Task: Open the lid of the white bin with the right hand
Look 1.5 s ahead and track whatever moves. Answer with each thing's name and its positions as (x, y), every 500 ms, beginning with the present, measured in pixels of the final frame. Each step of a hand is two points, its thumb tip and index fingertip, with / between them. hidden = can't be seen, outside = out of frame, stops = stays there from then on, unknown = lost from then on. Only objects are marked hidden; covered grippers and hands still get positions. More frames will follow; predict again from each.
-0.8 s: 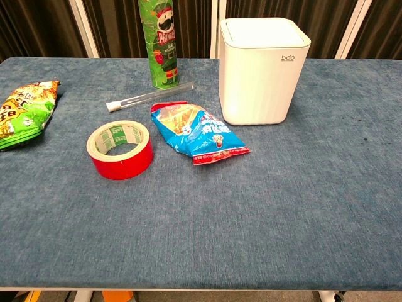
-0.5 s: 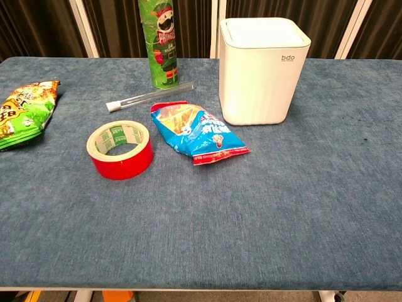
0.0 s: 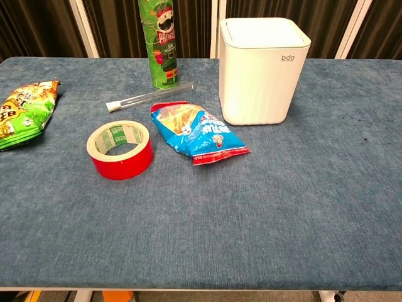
right robot hand: outside (305, 52)/(271, 14) (280, 65)/(252, 42) (376, 40)/(358, 0)

